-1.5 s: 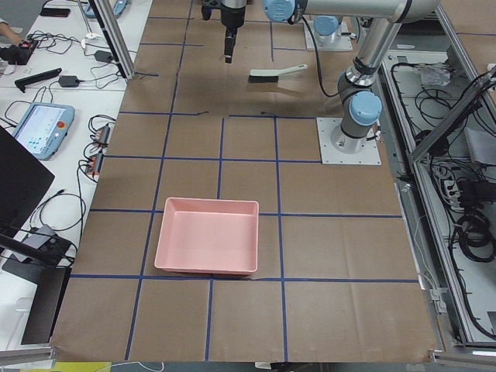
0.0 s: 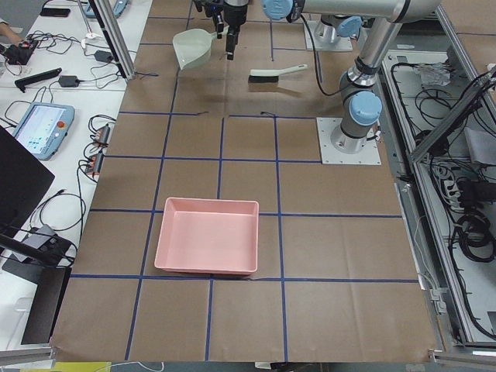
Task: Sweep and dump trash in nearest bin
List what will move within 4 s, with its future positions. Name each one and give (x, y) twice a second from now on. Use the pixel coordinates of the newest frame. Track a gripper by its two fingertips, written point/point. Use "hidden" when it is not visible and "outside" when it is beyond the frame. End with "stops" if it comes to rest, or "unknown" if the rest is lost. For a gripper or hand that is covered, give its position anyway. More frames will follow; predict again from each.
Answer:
pale green dustpan: (197, 47) (196, 58) (196, 68) (195, 73) stops
robot's right gripper: (220, 39)/(219, 35) (222, 60)/(221, 57) (217, 66)/(218, 63) (216, 72)/(216, 68) (215, 73)/(216, 64) (221, 54)/(221, 42) (231, 20)/(229, 9) outside outside

